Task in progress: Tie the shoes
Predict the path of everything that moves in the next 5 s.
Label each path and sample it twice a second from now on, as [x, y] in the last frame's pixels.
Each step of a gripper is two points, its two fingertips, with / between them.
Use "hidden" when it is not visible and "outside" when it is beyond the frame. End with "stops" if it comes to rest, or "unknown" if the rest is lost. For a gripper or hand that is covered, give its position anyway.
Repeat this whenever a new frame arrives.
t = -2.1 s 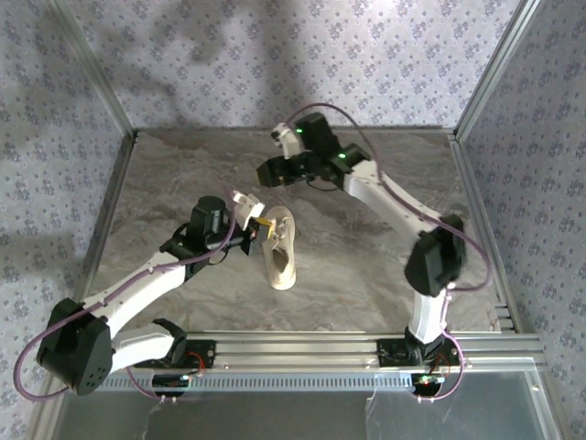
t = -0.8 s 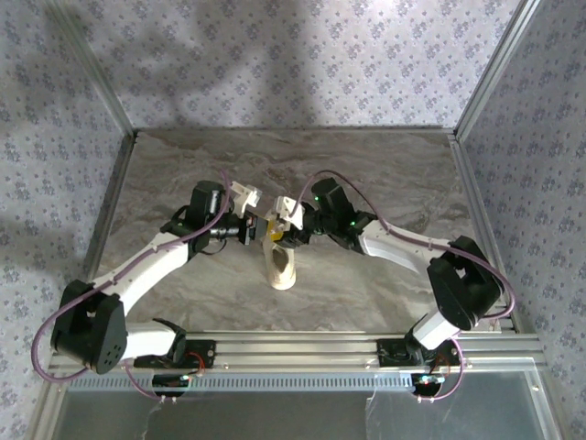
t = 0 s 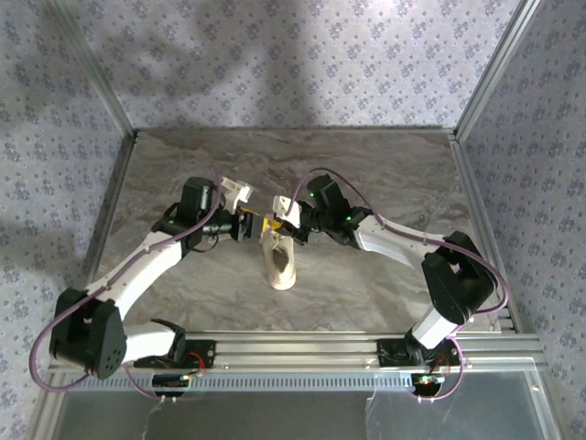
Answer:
cream shoelace: [273, 231] [266, 233] [262, 235] [262, 235] [262, 235] [262, 235] [262, 234] [270, 233] [279, 234] [284, 237] [283, 237]
robot's left gripper: [258, 218]/[266, 221] [206, 227]/[219, 224] [208, 243]/[223, 234] [210, 247]/[225, 238] [213, 234]/[228, 225] [214, 240]/[227, 232] [218, 239]/[218, 239] [230, 216]/[230, 216] [289, 235]/[289, 235] [310, 239]/[321, 251] [248, 203]/[264, 211]

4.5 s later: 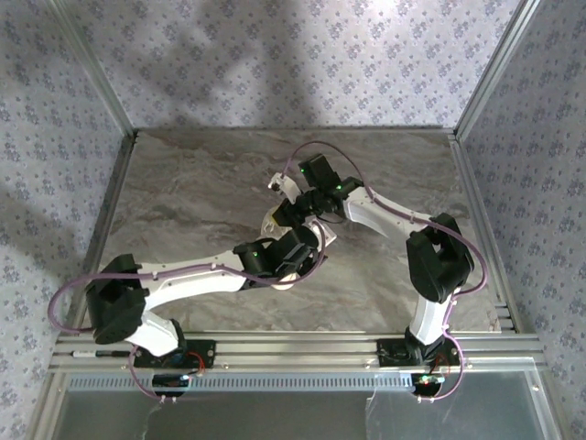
robot's left gripper: [310, 238]/[321, 250] [247, 204]/[262, 212] [251, 227]/[265, 237] [262, 220]/[274, 230] [267, 219]/[267, 219] [265, 217]/[265, 217] stops
robot's right gripper: [272, 219]/[272, 219] [272, 223]/[272, 223] [273, 222]/[273, 222] [273, 224]/[273, 224] [268, 228]/[276, 220] [283, 216]/[293, 210] [276, 225]/[286, 221] [277, 228]/[286, 225] [285, 241]/[295, 234] [281, 248]/[288, 240] [287, 247]/[287, 246]

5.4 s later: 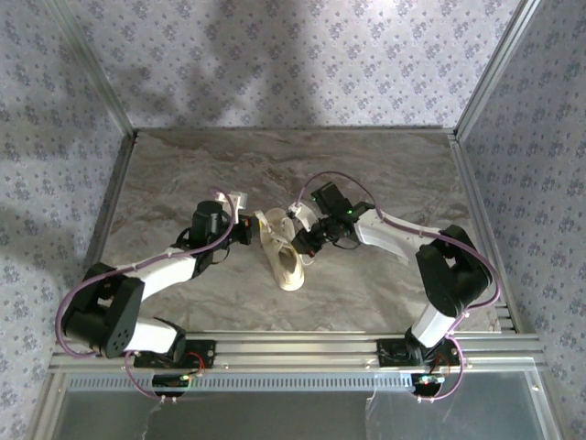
robot's left gripper: [260, 219]/[260, 219] [266, 222]/[266, 222] [268, 223]/[268, 223] [264, 221]/[264, 221] [260, 231]/[265, 232] [238, 224]/[251, 232] [256, 212]/[265, 222] [277, 231]/[282, 240] [284, 236]/[287, 245] [282, 238]/[282, 238] [275, 244]/[275, 244]
robot's right gripper: [292, 247]/[293, 247] [287, 250]/[290, 246] [292, 256]/[293, 255] [289, 258]/[289, 258] [297, 252]/[297, 252] [295, 248]/[295, 248] [295, 248]/[295, 248] [296, 249]/[296, 249] [292, 246]/[292, 246] [290, 242]/[295, 239] [281, 221]/[289, 219]

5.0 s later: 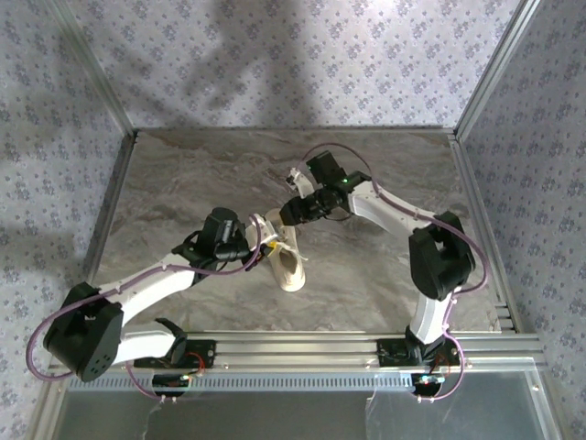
robot's left gripper: [275, 244]/[275, 244] [273, 243]/[273, 243] [273, 243]/[273, 243] [276, 235]/[276, 235] [278, 228]/[278, 228] [281, 231]/[281, 231] stops
robot's right gripper: [281, 221]/[289, 219] [277, 234]/[285, 232] [282, 233]/[282, 233] [282, 231]/[282, 231] [283, 230]/[283, 230] [283, 230]/[285, 229] [294, 218]/[299, 218] [288, 226]/[293, 227] [285, 226]/[290, 227] [293, 223]/[298, 224] [286, 229]/[291, 230]

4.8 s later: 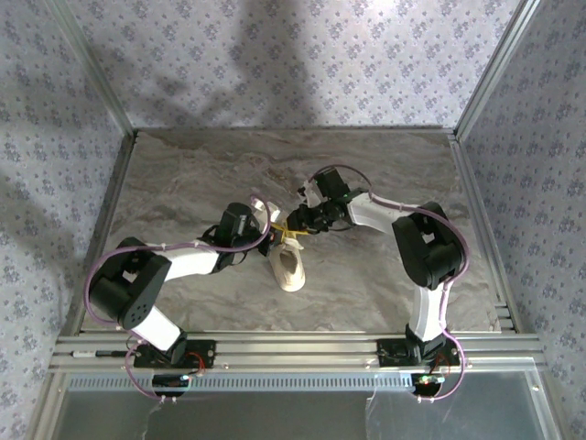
robot's left gripper: [284, 232]/[284, 232] [284, 233]/[284, 233] [284, 234]/[284, 234] [284, 233]/[284, 233] [285, 235]/[285, 235] [279, 235]/[283, 240] [253, 227]/[262, 235] [260, 236]/[267, 245] [271, 236]/[277, 245] [274, 233]/[279, 240] [279, 238]/[279, 238]

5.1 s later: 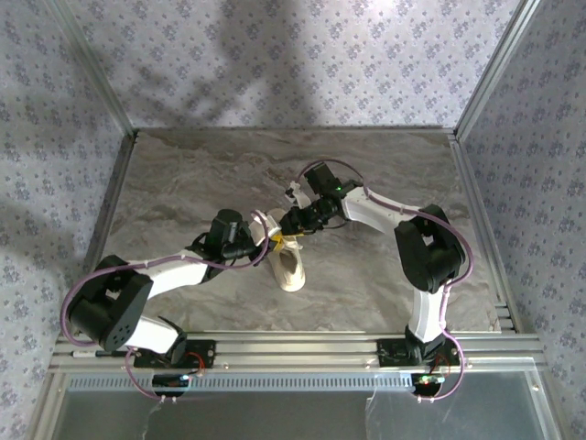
robot's right gripper: [279, 234]/[285, 234] [283, 233]/[283, 233] [285, 229]/[285, 229] [284, 232]/[285, 232] [284, 231]/[291, 228] [297, 228]/[302, 229] [289, 231]/[293, 233] [288, 228]/[292, 230] [288, 230]/[292, 232] stops

